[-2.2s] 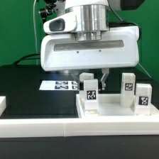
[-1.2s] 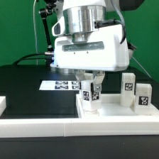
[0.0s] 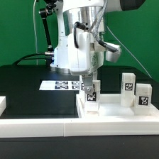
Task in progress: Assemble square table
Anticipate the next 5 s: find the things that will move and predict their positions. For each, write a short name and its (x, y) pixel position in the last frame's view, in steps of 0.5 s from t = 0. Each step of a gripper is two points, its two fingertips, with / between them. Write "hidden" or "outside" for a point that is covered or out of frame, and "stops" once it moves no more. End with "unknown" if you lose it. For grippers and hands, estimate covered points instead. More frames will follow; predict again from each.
gripper: (92, 90)/(90, 93) (94, 89)/(90, 94) (91, 89)/(97, 94) (86, 90)/(102, 93) (81, 89)/(108, 90) (81, 89)/(110, 89) (86, 89)/(100, 90) (86, 89)/(99, 90) (89, 89)/(97, 91) (93, 89)/(97, 91) (93, 89)/(97, 92)

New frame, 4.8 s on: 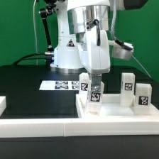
white tagged table leg: (95, 98) (93, 98) (93, 98) (93, 98) (93, 98) (93, 98) (90, 98) (88, 98) (90, 98) (93, 99) (92, 99)
gripper: (94, 89)/(96, 91) (91, 89)/(100, 94) (86, 90)/(105, 93) (82, 89)/(110, 91) (79, 90)/(110, 90) (75, 91)/(105, 90) (83, 90)/(97, 90) (82, 90)/(95, 91) (86, 91)/(94, 92) (92, 90)/(95, 93) (93, 91)/(95, 93)

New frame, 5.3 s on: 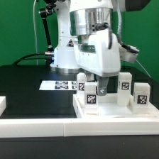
gripper: (92, 89)/(101, 94) (86, 90)/(106, 93) (82, 88)/(111, 91) (78, 89)/(108, 90) (86, 89)/(99, 90) (86, 89)/(98, 90) (86, 89)/(96, 91) (91, 89)/(95, 91) (92, 89)/(95, 92) (85, 88)/(101, 94) (80, 89)/(106, 92)

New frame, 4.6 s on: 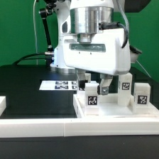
gripper: (84, 89)/(101, 94) (79, 89)/(106, 92) (78, 90)/(108, 91) (81, 91)/(102, 90) (85, 91)/(99, 91) (85, 90)/(97, 91) (89, 90)/(97, 92) (93, 90)/(96, 92) (95, 90)/(94, 92) (91, 88)/(98, 95) (86, 87)/(107, 93)

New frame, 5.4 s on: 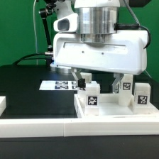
gripper: (83, 87)/(110, 92) (80, 89)/(111, 90) (80, 90)/(105, 89) (86, 90)/(99, 90) (86, 89)/(99, 91) (90, 89)/(99, 91) (93, 89)/(97, 92) (94, 89)/(94, 92) (92, 88)/(97, 94) (85, 88)/(104, 94) (82, 89)/(109, 92)

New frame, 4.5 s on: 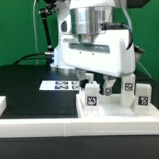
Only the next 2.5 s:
gripper: (85, 88)/(104, 94) (82, 89)/(109, 92) (79, 90)/(109, 91) (86, 90)/(99, 91) (84, 90)/(97, 91) (84, 88)/(97, 89)

